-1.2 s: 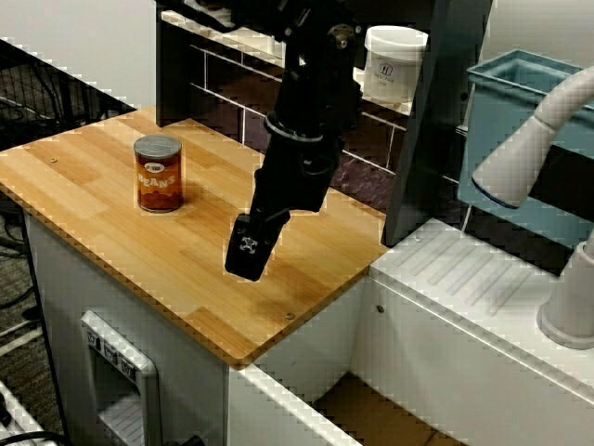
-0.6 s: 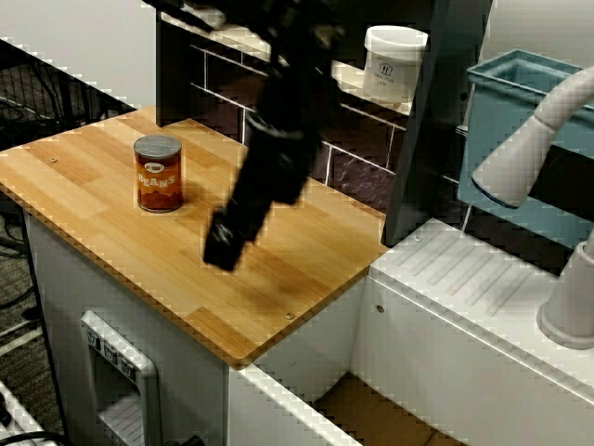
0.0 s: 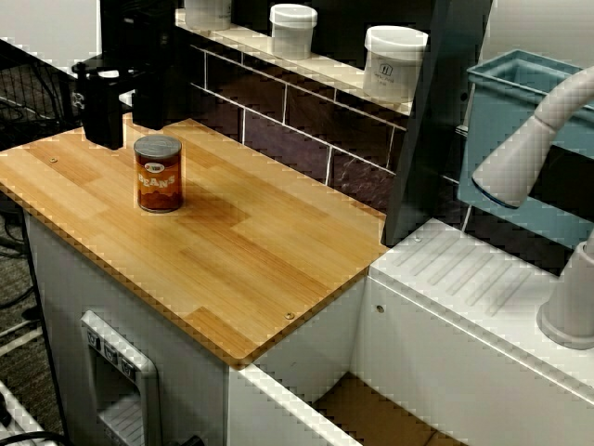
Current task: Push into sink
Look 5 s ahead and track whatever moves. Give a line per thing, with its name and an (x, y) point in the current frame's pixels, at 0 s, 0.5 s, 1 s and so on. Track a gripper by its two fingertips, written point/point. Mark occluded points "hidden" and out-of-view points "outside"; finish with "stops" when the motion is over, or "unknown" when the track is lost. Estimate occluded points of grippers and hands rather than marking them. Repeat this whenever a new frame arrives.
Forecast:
orange can of beans: (159, 174) (159, 174) (159, 174) (178, 180) (210, 191) (241, 202) (297, 250) (350, 352) (373, 395) (387, 413) (394, 424)
black robot gripper: (106, 146)/(149, 126) (103, 136)/(139, 120) (96, 136)/(131, 122) (116, 154)/(150, 141) (152, 185)/(186, 173) (189, 216)/(222, 204) (252, 263)/(289, 251) (303, 298)/(343, 289) (317, 312)/(358, 303) (322, 321)/(363, 312) (325, 326)/(367, 317)

